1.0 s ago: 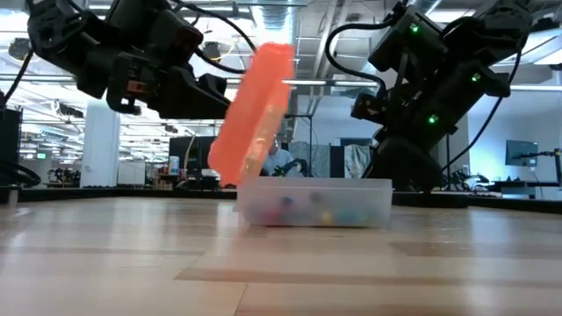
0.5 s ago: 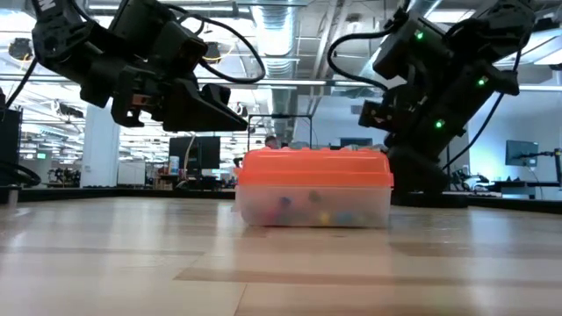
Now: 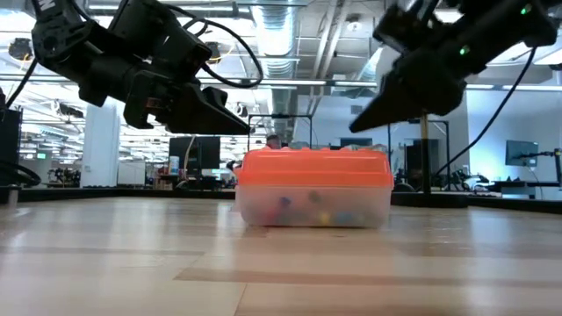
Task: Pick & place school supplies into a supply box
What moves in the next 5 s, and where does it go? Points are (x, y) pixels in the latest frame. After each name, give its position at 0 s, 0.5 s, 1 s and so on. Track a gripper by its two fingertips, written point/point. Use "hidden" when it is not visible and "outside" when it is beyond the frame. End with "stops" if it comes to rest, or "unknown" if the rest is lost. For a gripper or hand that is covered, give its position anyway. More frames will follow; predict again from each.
robot's left gripper: (250, 129)/(245, 129) (250, 129)/(246, 130) (250, 130)/(246, 130) (250, 130)/(246, 130) (256, 94)/(252, 93) (195, 27)/(191, 24) (153, 46)/(149, 43) (152, 63)/(149, 60) (150, 80)/(147, 78) (142, 76)/(137, 73) (140, 88)/(135, 84)
robot's right gripper: (353, 133)/(354, 131) (333, 159)/(332, 159) (330, 173)/(329, 173) (328, 151)/(327, 151) (328, 106)/(326, 105) (372, 4)/(367, 7) (405, 25)/(401, 30) (421, 58)/(417, 62) (427, 85)/(421, 89) (449, 65)/(441, 69) (446, 80)/(439, 83)

